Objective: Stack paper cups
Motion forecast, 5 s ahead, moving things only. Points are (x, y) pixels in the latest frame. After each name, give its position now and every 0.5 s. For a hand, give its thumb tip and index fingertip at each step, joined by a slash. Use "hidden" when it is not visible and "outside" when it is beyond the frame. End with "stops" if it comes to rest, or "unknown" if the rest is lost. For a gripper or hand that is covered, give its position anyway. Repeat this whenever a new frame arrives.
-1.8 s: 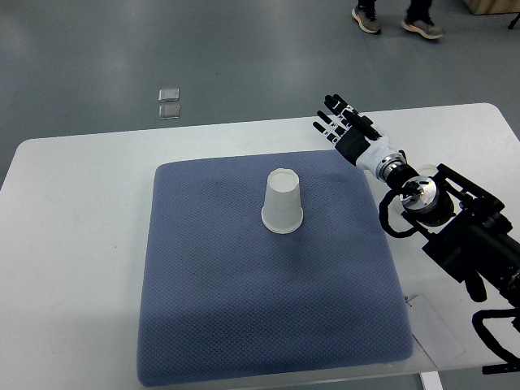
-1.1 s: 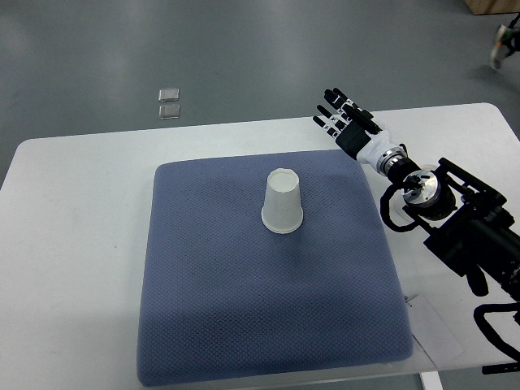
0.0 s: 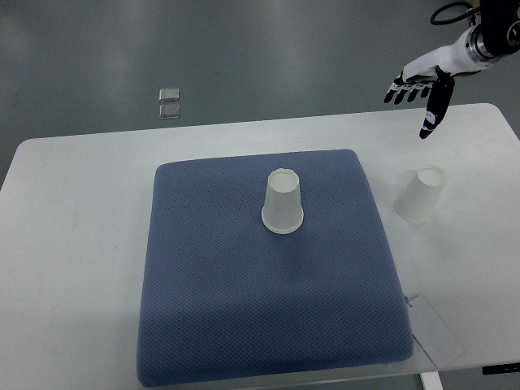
white paper cup: (420, 195) (420, 195) (420, 195) (420, 195) (420, 195) (420, 195) (420, 195) (419, 196) (416, 188) (421, 149) (428, 103)
five-fingered robot hand: (422, 136)/(386, 102) (453, 122)/(409, 85) (457, 141)/(418, 103) (455, 168)/(425, 129) (450, 188)/(425, 149) (440, 196)/(417, 157) (432, 204)/(411, 166) (432, 198)/(414, 173) (428, 188)/(412, 166) (435, 148)/(415, 126) (445, 100)/(420, 79)

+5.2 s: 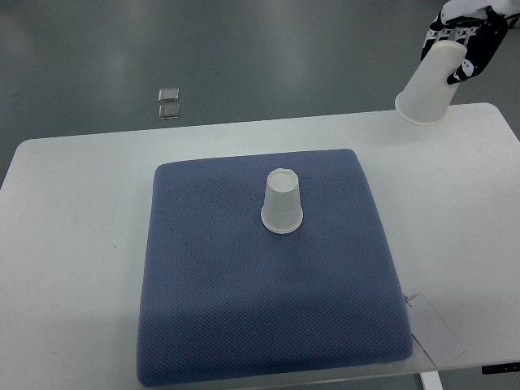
white paper cup: (431, 85) (354, 96) (291, 109) (281, 131) (275, 148) (279, 150) (281, 152) (282, 156) (283, 160) (284, 162) (283, 197)
five-fingered robot hand: (449, 81)/(422, 59) (370, 92)/(341, 71) (305, 105)/(275, 84) (294, 127)/(265, 107) (286, 144)/(258, 125) (290, 145)/(263, 126) (293, 148)/(266, 130) (294, 152)/(268, 134) (296, 157)/(269, 139) stops

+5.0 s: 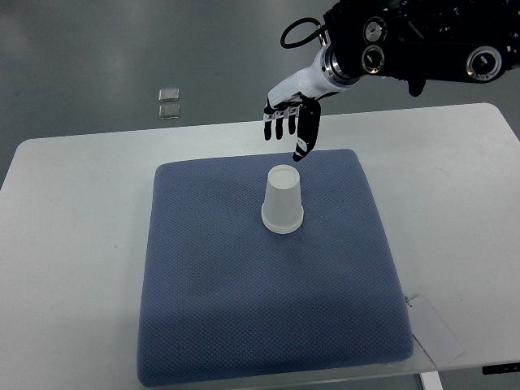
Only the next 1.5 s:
five-fingered robot hand: (296, 159)/(267, 139) (299, 136)/(272, 113) (294, 81)/(284, 54) (310, 60)/(317, 42)

